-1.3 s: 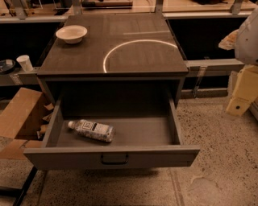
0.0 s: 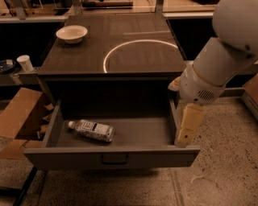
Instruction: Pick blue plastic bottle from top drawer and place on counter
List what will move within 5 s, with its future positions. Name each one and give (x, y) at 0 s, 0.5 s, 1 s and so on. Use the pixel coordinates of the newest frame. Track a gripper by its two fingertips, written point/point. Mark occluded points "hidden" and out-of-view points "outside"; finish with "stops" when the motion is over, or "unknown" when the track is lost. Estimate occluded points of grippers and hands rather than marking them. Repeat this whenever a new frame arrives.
clear plastic bottle with white cap: (92, 130) (92, 130) (92, 130) (92, 130) (92, 130) (92, 130) (92, 130) (92, 130) (92, 128) (95, 123) (105, 115)
robot gripper with yellow fingers: (181, 144)/(169, 87) (158, 154)/(150, 100) (146, 150)/(141, 99) (131, 144)/(130, 102) (116, 138)/(120, 105) (110, 140)/(115, 110) (104, 142)/(109, 114) (100, 143)/(106, 117) (102, 139)/(106, 120) (107, 132)/(110, 119) (117, 126)/(119, 112)

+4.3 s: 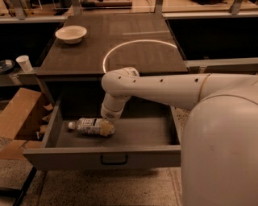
clear plastic bottle with white cap: (92, 126) (102, 117) (111, 109) (122, 101) (123, 100) (126, 71) (126, 48) (124, 34) (123, 33) (124, 40) (126, 44)
robot gripper with yellow fingers: (104, 134)/(107, 121) (114, 128)/(116, 114) (123, 122)/(126, 107) (134, 116)/(136, 100) (134, 115)/(137, 98) (138, 88)/(142, 69) (137, 66)/(143, 48) (134, 52)/(140, 36) (132, 49)/(138, 35) (130, 53)/(137, 41) (130, 55)/(137, 43)

